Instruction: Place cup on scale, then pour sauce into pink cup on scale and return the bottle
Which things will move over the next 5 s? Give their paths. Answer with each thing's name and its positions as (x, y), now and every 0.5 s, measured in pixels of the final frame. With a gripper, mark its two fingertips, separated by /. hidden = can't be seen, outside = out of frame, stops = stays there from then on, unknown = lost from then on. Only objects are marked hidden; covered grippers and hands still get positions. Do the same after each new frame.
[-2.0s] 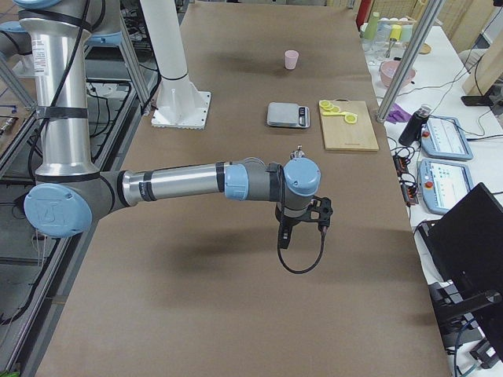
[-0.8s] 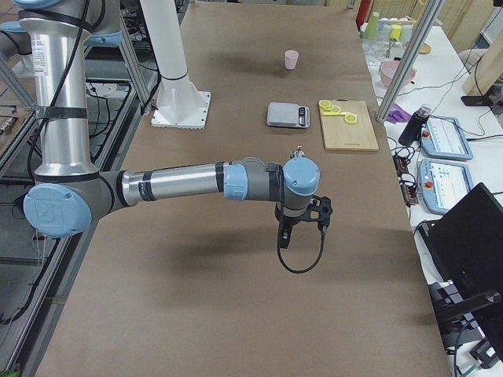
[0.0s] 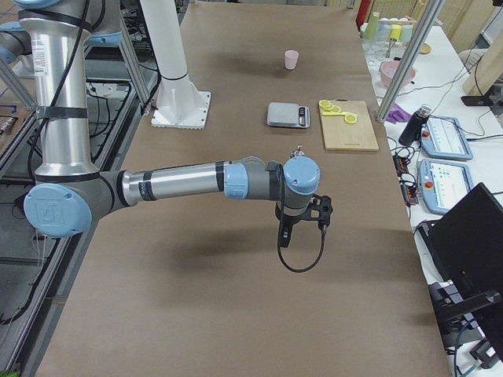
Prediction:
robot's left gripper: outside/(277, 1) outside/(278, 1) outside/(281, 2) outside/(288, 1) (289, 10)/(292, 15) (292, 33)/(296, 39) (291, 46)/(294, 52) (290, 50)/(292, 57) (288, 56)/(289, 59) (290, 51)/(290, 51) (294, 51)/(294, 51)

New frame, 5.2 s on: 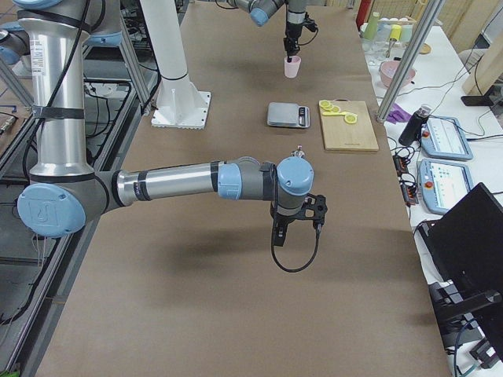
pink cup: (292, 67) (291, 80) (290, 93) (289, 102) stops
robot's left gripper: (290, 60)/(290, 60) (289, 83)/(289, 84) (288, 96)/(288, 96) (285, 98)/(285, 99) (283, 94)/(289, 100) (283, 80)/(291, 88) (282, 72)/(291, 79) (283, 69)/(291, 75) (283, 68)/(291, 74) (283, 68)/(291, 75) (282, 64)/(288, 72)
robot's right gripper: (281, 213)/(278, 240) (281, 213)/(278, 239) (282, 211)/(279, 238) (282, 210)/(279, 237) (282, 208)/(280, 235) (285, 189)/(285, 215) (280, 144)/(288, 167) (274, 128)/(283, 148) (272, 139)/(279, 156) (271, 146)/(277, 163) (275, 157)/(279, 176)

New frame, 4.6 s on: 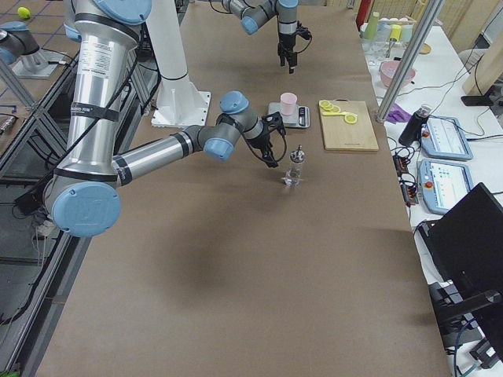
robot's left gripper: (283, 68)/(290, 74) (282, 63)/(288, 70) (285, 57)/(290, 64) stops
robot's right gripper: (272, 150)/(277, 168) (276, 159)/(280, 178) (278, 160)/(282, 177) (280, 158)/(285, 175) (283, 161)/(288, 177) (285, 165)/(290, 181) (286, 164)/(291, 180) (287, 165)/(293, 180) (289, 164)/(295, 179) (291, 164)/(297, 179) (293, 164)/(299, 179)

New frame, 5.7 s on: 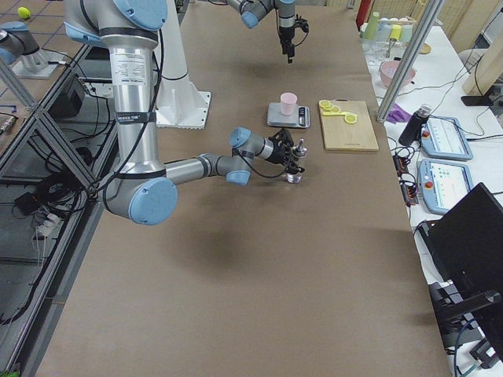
clear glass sauce bottle with metal spout: (297, 163) (303, 154) (309, 146) (314, 137) (313, 122) (307, 117) (300, 114) stops
robot's left gripper: (284, 56)/(289, 64) (284, 56)/(289, 64) (287, 54)/(292, 62) (292, 46)/(295, 55) (300, 29)/(298, 40) (301, 20)/(299, 30) stops
robot's right gripper: (300, 160)/(305, 170) (307, 155)/(313, 164) (312, 149)/(319, 156) (317, 139)/(324, 143) (316, 126)/(324, 127) (307, 119)/(314, 117) (302, 119)/(309, 114) (299, 118)/(305, 111) (298, 118)/(305, 109) (301, 119)/(307, 109) (302, 120)/(308, 110)

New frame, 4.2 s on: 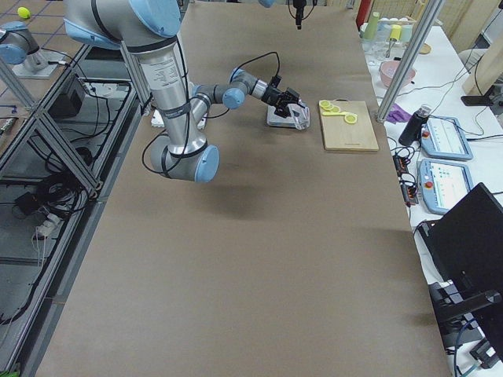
clear glass sauce bottle with metal spout: (297, 112) (298, 114) (299, 112) (301, 110) (302, 109) (302, 109) (302, 110) (307, 116) (312, 123) (316, 131) (318, 148)
robot's right gripper: (299, 118)/(306, 108) (301, 120)/(307, 111) (303, 119)/(309, 108) (306, 116)/(311, 104) (307, 114)/(312, 102) (307, 113)/(311, 101) (305, 114)/(310, 105) (307, 113)/(313, 107) (315, 120)/(322, 118) (318, 130)/(324, 136) (320, 146)/(324, 157)

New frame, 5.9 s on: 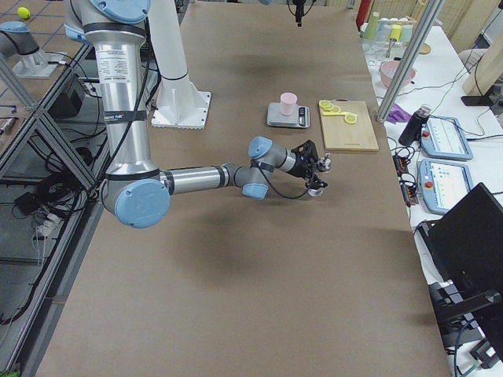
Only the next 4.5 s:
clear glass sauce bottle with metal spout: (320, 177) (319, 180) (319, 182) (318, 184) (317, 185) stops
robot's right gripper: (323, 172)/(327, 185) (323, 177)/(326, 190) (323, 180)/(326, 192) (322, 182)/(325, 194) (321, 182)/(324, 194) (320, 183)/(323, 196) (320, 183)/(323, 195) (319, 178)/(323, 196) (316, 177)/(321, 195) (308, 172)/(313, 190)

